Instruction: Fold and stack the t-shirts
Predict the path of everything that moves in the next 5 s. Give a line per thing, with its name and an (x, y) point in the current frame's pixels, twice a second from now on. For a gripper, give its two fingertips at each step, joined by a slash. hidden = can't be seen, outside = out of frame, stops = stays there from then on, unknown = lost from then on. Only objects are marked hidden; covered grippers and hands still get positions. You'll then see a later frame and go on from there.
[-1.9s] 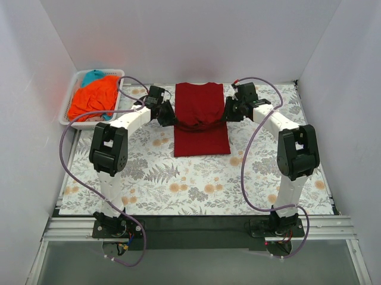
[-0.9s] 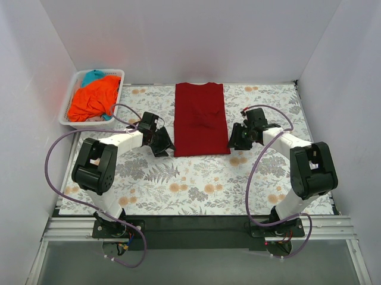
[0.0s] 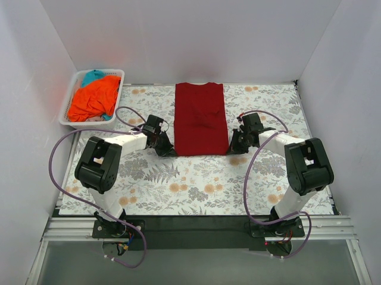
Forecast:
dark red t-shirt: (201, 120) (201, 123) (201, 137) (202, 145) (202, 142) (201, 147) (197, 168) (197, 169) (197, 169) (199, 173) (199, 173)
robot's left gripper: (176, 155)/(177, 154) (174, 143)/(175, 143) (168, 162)/(169, 161) (171, 150)/(172, 149) (176, 130)/(176, 130) (172, 144)/(173, 144) (163, 154)/(172, 149) (183, 149)/(192, 149) (188, 152)/(196, 156) (193, 155)/(198, 159) (196, 163)/(201, 167)
robot's right gripper: (227, 152)/(227, 152) (229, 140)/(229, 140) (235, 157)/(235, 157) (234, 150)/(234, 150) (228, 132)/(228, 132) (223, 144)/(223, 144) (218, 150)/(230, 152) (204, 128)/(205, 128) (209, 146)/(209, 146) (216, 149)/(217, 150) (207, 144)/(208, 144)

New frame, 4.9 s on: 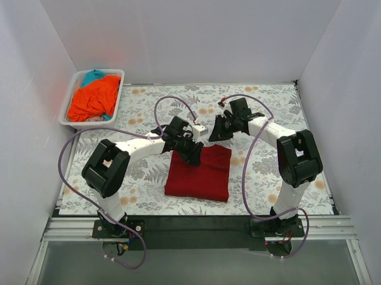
dark red t-shirt: (199, 173) (199, 173) (199, 173) (199, 173) (199, 173) (199, 172) (199, 169) (199, 166) (199, 167) (198, 168) (198, 164)
robot's left gripper: (196, 160)/(200, 164) (196, 161)/(201, 166) (199, 156)/(204, 161) (199, 159)/(203, 163) (200, 159)/(202, 162) (200, 162)/(201, 163) (207, 145)/(207, 146) (204, 144)/(204, 144) (199, 156)/(200, 156) (199, 152)/(200, 153) (200, 139)/(201, 140)
robot's right gripper: (209, 140)/(210, 140) (204, 152)/(204, 152) (203, 152)/(204, 152) (203, 152)/(204, 152) (203, 152)/(203, 152) (203, 152)/(203, 152) (202, 152)/(202, 152) (203, 151)/(203, 151) (205, 142)/(205, 142) (200, 147)/(200, 147) (199, 149)/(199, 149)

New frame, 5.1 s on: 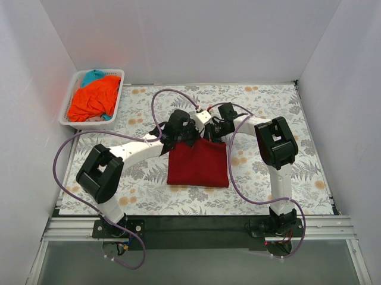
dark red t-shirt: (198, 163) (198, 164) (198, 164) (198, 164) (198, 164) (198, 164) (198, 164) (198, 163) (198, 162) (198, 158) (198, 153)
robot's left gripper: (199, 136)/(200, 137) (197, 138)/(200, 142) (182, 122)/(188, 124) (175, 143)/(180, 142) (176, 143)/(180, 142) (176, 144)/(181, 142) (176, 142)/(181, 141) (178, 143)/(180, 142) (175, 135)/(176, 134) (172, 134)/(173, 134) (172, 131)/(173, 131)
robot's right gripper: (199, 149)/(199, 149) (202, 146)/(205, 146) (215, 125)/(222, 125) (221, 149)/(227, 149) (219, 149)/(227, 150) (222, 147)/(230, 147) (224, 148)/(226, 148) (224, 148)/(224, 148) (225, 146)/(225, 146) (229, 140)/(229, 140) (229, 140)/(229, 140)

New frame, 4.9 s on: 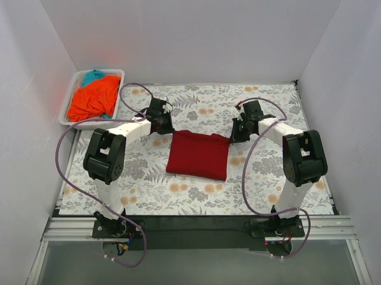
dark red t-shirt: (198, 155) (197, 148) (197, 145) (197, 145) (198, 145) (199, 145) (201, 145) (201, 145) (201, 145) (201, 145) (207, 145)
robot's left gripper: (172, 131)/(173, 131) (165, 126)/(175, 124) (180, 126)/(190, 118) (184, 129)/(185, 127) (180, 119)/(181, 117) (187, 165)/(188, 163) (181, 161)/(182, 159) (190, 143)/(191, 142) (184, 148)/(187, 144) (153, 118)/(166, 106) (148, 128)/(163, 115)
robot's right gripper: (230, 141)/(230, 141) (221, 123)/(233, 125) (205, 122)/(212, 126) (208, 128)/(208, 128) (206, 118)/(206, 118) (199, 163)/(199, 163) (206, 154)/(206, 154) (209, 148)/(209, 148) (221, 145)/(221, 146) (186, 125)/(199, 126) (192, 149)/(205, 148)

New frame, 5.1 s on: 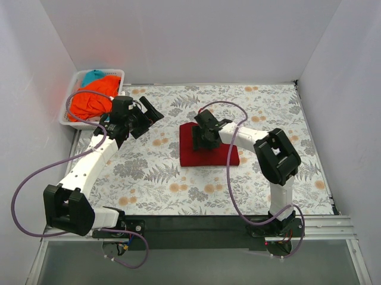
dark red t-shirt: (208, 145) (256, 140) (266, 140) (266, 140) (267, 137) (274, 121) (277, 108) (279, 102) stops
robot's left gripper: (148, 129)/(163, 115) (149, 130)/(164, 117) (150, 130)/(165, 116) (150, 130)/(165, 117) (147, 129)/(162, 116) (146, 129)/(161, 116) (145, 128)/(160, 115) (146, 128)/(160, 115) (147, 128)/(161, 115) (145, 133)/(160, 121) (140, 155)/(156, 144)
robot's right gripper: (197, 149)/(210, 147) (249, 142)/(263, 142) (249, 138)/(267, 142) (253, 166)/(272, 171) (252, 156)/(270, 160) (261, 140)/(279, 142) (265, 126)/(282, 127) (269, 119)/(286, 120) (274, 123)/(292, 125) (259, 110)/(278, 113) (215, 149)/(233, 146)

